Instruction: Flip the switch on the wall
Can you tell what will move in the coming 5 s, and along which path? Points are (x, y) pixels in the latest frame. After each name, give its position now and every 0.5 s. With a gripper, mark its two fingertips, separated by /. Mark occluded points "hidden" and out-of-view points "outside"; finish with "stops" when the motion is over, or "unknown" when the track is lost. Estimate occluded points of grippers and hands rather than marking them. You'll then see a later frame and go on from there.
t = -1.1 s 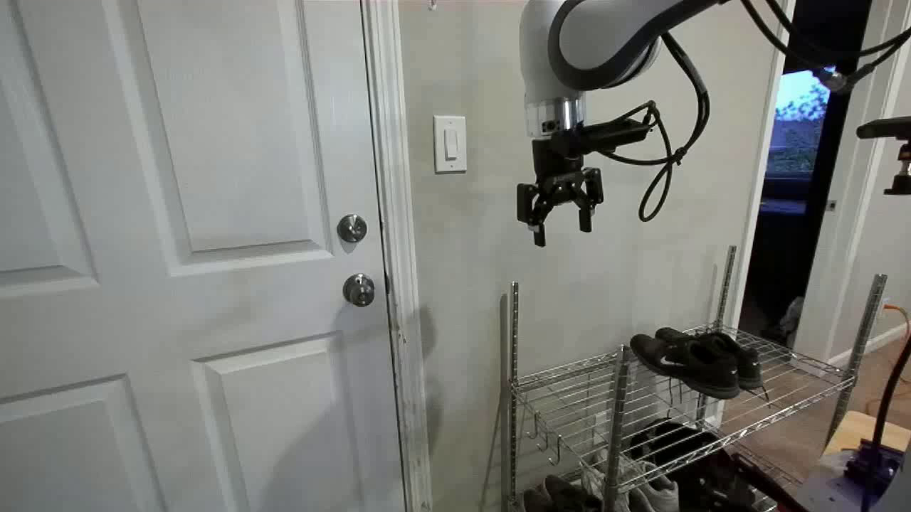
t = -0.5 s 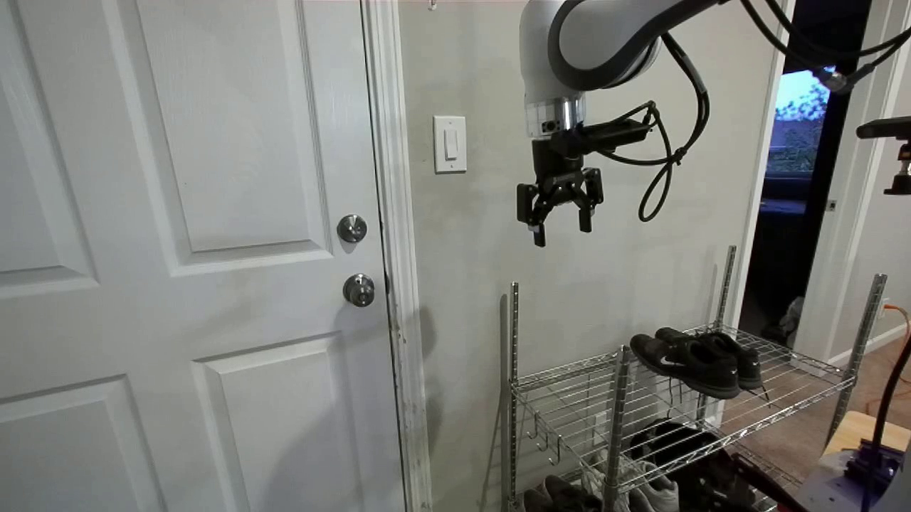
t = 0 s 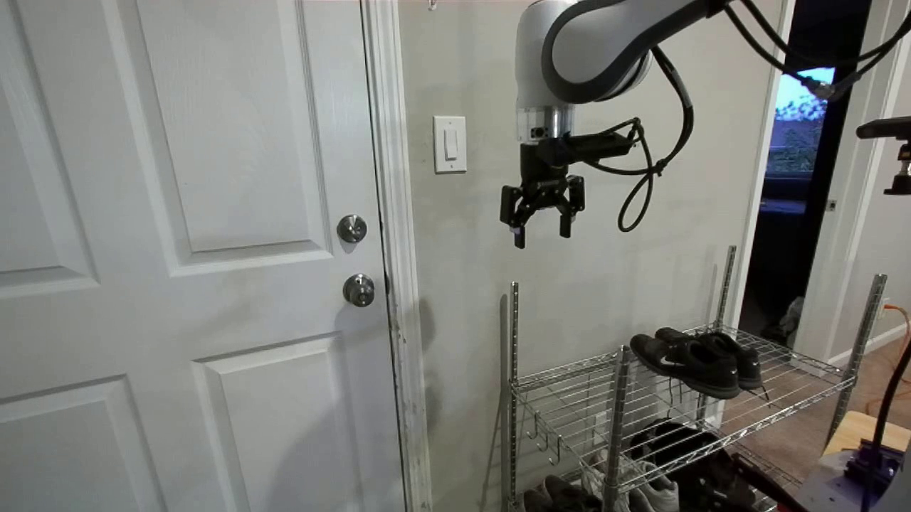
black robot gripper: (520, 247)/(565, 236) (465, 239)/(510, 239) (449, 207)/(493, 210) (448, 183)/(491, 188) (446, 178)/(487, 183) (447, 167)/(469, 168) (449, 158)/(458, 159) stops

